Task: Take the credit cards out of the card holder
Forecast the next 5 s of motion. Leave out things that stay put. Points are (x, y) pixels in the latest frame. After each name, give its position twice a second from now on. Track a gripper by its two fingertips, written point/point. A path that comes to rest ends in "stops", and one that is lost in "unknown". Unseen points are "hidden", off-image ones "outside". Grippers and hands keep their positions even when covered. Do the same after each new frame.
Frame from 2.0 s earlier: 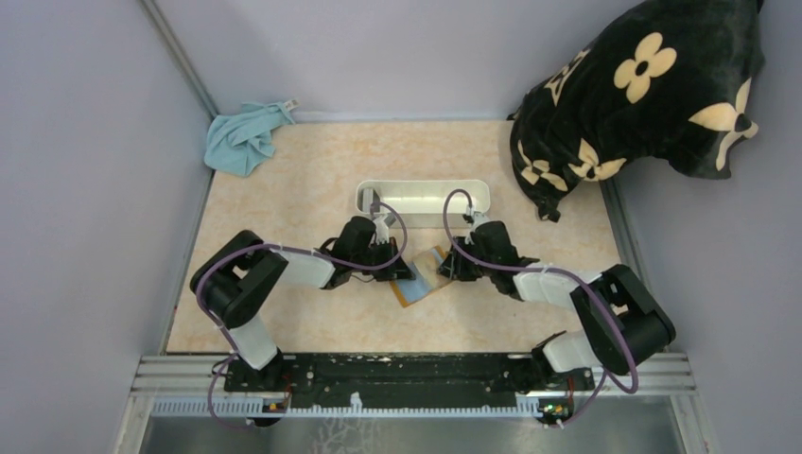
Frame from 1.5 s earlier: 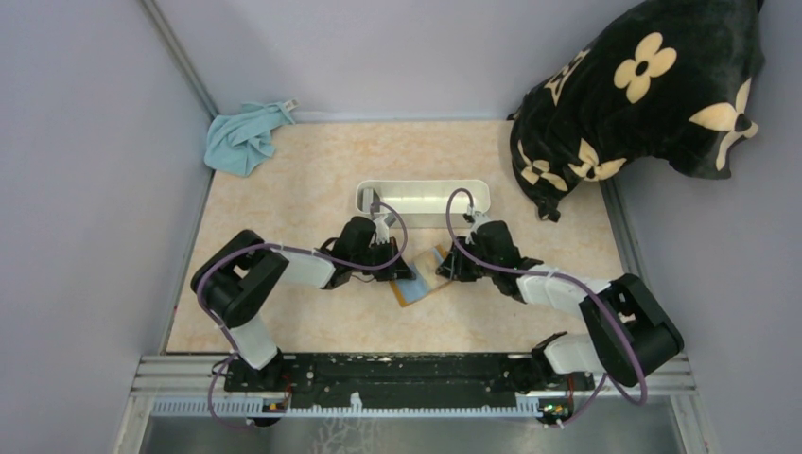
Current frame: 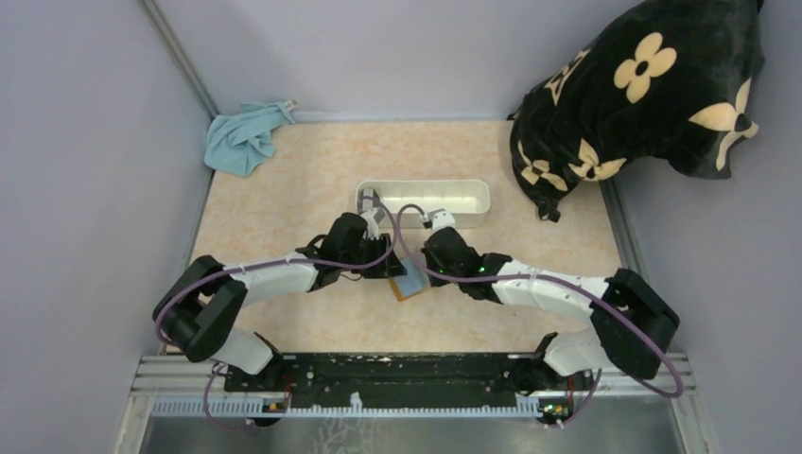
robot's left gripper: (396, 271)/(406, 272) (386, 269)/(398, 268) (385, 268)/(396, 267) (394, 279)/(394, 279) (393, 289)/(393, 289) (394, 283)/(394, 283) (396, 286)/(396, 286) (400, 285)/(400, 285) stops
robot's right gripper: (428, 269)/(428, 269) (406, 287)/(417, 281) (409, 273)/(421, 268) (423, 270)/(425, 269) (415, 274)/(420, 273) (419, 273)/(424, 272) (418, 273)/(425, 271) (418, 275)/(427, 273) (418, 274)/(424, 273) (418, 273)/(421, 273) (414, 271)/(416, 271)

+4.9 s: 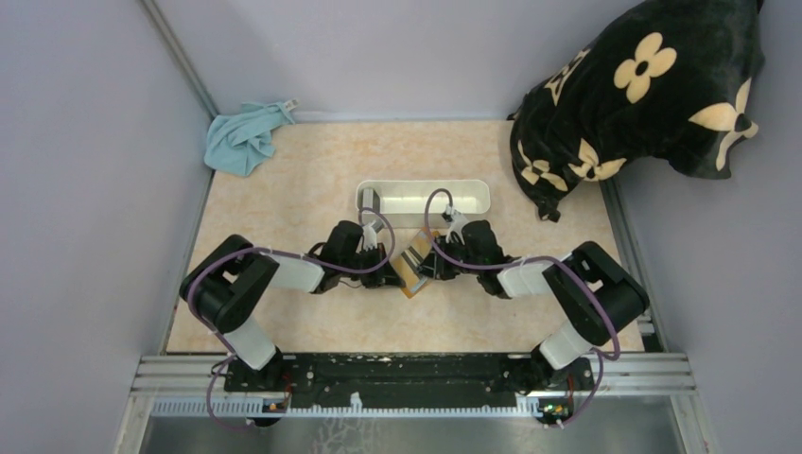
second gold card with black stripe: (424, 252) (422, 250) (425, 251) (431, 258) (434, 261) stops
robot's left gripper: (404, 285)/(404, 285) (404, 285)/(404, 285) (404, 284)/(404, 284) (403, 284)/(403, 284) (402, 284)/(402, 284) (401, 283)/(401, 283) (400, 282)/(400, 282) (391, 274)/(391, 274) stops
robot's right gripper: (414, 271)/(417, 270) (410, 271)/(412, 271) (415, 270)/(415, 270) (424, 271)/(424, 271) (432, 268)/(432, 268) (434, 269)/(437, 269) (434, 268)/(437, 268) (427, 262)/(432, 263) (413, 263)/(417, 263) stops

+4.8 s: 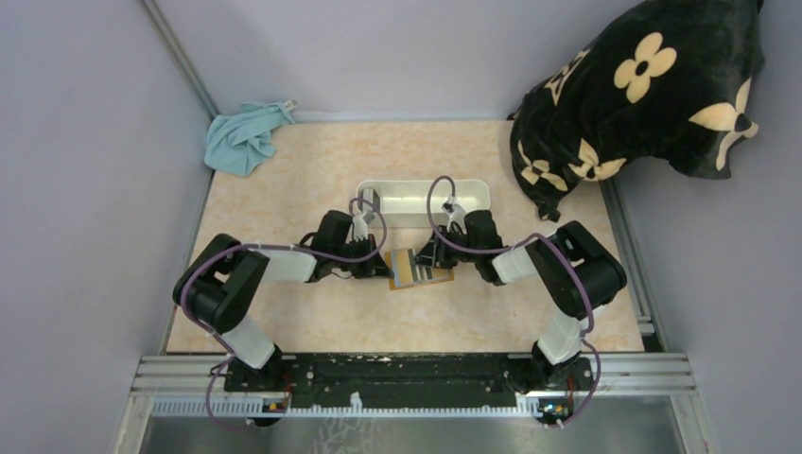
tan card holder with blue sleeves: (419, 267) (419, 267) (419, 267) (419, 267) (419, 267) (419, 267) (419, 265) (419, 263) (410, 264) (401, 265) (400, 265)
gold card with black stripe: (405, 267) (405, 267) (405, 267) (407, 266) (409, 266) (411, 265) (418, 259) (426, 255) (423, 247) (419, 239) (406, 235)
second gold card with black stripe: (432, 265) (432, 265) (432, 265) (432, 265) (432, 265) (432, 264) (432, 260) (432, 258) (425, 262) (416, 265) (415, 266)
robot's left gripper: (391, 274)/(391, 274) (391, 274)/(391, 274) (391, 274)/(391, 274) (392, 275)/(392, 275) (392, 275)/(392, 275) (392, 275)/(392, 275) (392, 275)/(392, 275) (391, 274)/(394, 274) (370, 266)/(388, 266) (364, 251)/(387, 253) (376, 238)/(390, 243)
robot's right gripper: (411, 261)/(415, 261) (406, 265)/(409, 265) (402, 270)/(405, 270) (410, 267)/(413, 268) (415, 267)/(418, 267) (419, 269)/(419, 269) (423, 264)/(423, 264) (435, 256)/(435, 256) (441, 251)/(441, 251) (432, 242)/(432, 242) (418, 240)/(418, 240)

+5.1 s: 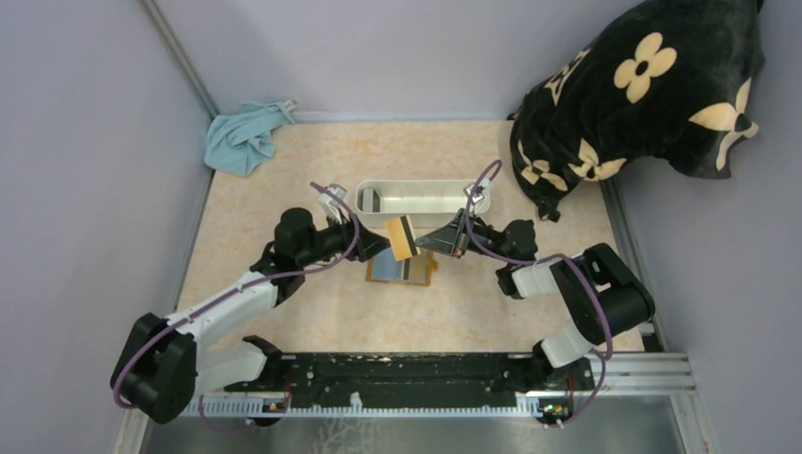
gold card with black stripe: (402, 237) (403, 233) (406, 231) (404, 233) (402, 235) (401, 234) (401, 233) (395, 216) (380, 186) (373, 195) (373, 197)
robot's left gripper: (378, 236)/(391, 242) (379, 235)/(392, 243) (384, 234)/(394, 242) (388, 234)/(395, 239) (391, 234)/(396, 237) (393, 232)/(397, 235) (395, 233)/(395, 233) (393, 214)/(393, 214) (376, 180)/(376, 180) (371, 194)/(371, 194) (372, 194)/(372, 194)
robot's right gripper: (416, 240)/(416, 240) (418, 237)/(418, 237) (420, 234)/(420, 234) (417, 237)/(417, 237) (415, 238)/(415, 238) (413, 239)/(413, 239) (414, 238)/(414, 238) (424, 228)/(424, 231) (429, 228)/(429, 229) stops

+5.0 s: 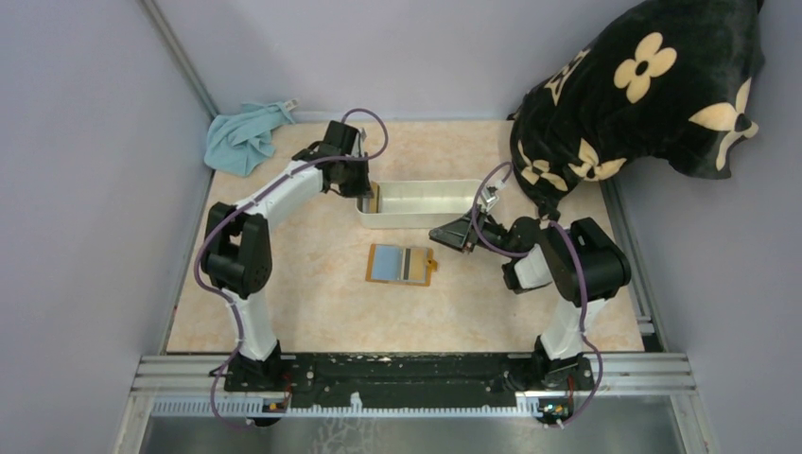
gold card with black stripe: (373, 197) (379, 200) (385, 204) stops
robot's left gripper: (372, 195)/(372, 195) (370, 198)/(370, 198) (368, 200)/(375, 199) (367, 181)/(375, 180) (413, 255)/(413, 255) (401, 258)/(408, 259) (398, 262)/(411, 262) (401, 266)/(412, 265) stops
robot's right gripper: (431, 232)/(431, 235) (431, 232)/(431, 235) (432, 232)/(432, 235) (432, 232)/(433, 234) (422, 235)/(425, 234) (424, 266)/(424, 266) stops

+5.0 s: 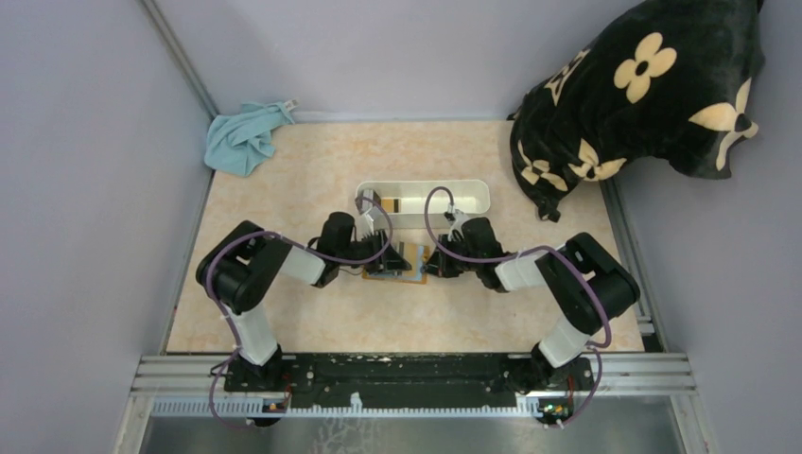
second gold card with black stripe: (407, 261) (400, 260) (395, 258) (383, 249) (386, 236) (375, 183) (372, 194) (372, 196) (373, 198) stops
robot's left gripper: (406, 268)/(411, 267) (399, 266)/(402, 264) (393, 265)/(394, 265) (381, 256)/(381, 256) (385, 242)/(385, 242) (376, 185)/(376, 185) (370, 202)/(370, 202) (370, 203)/(370, 203) (373, 205)/(373, 205) (371, 205)/(376, 204) (367, 196)/(371, 196)
robot's right gripper: (423, 269)/(423, 269) (422, 268)/(422, 268) (422, 268)/(422, 268) (422, 269)/(422, 269) (416, 253)/(419, 253) (419, 257)/(423, 256) (424, 256)/(428, 255) (428, 257)/(431, 256) stops

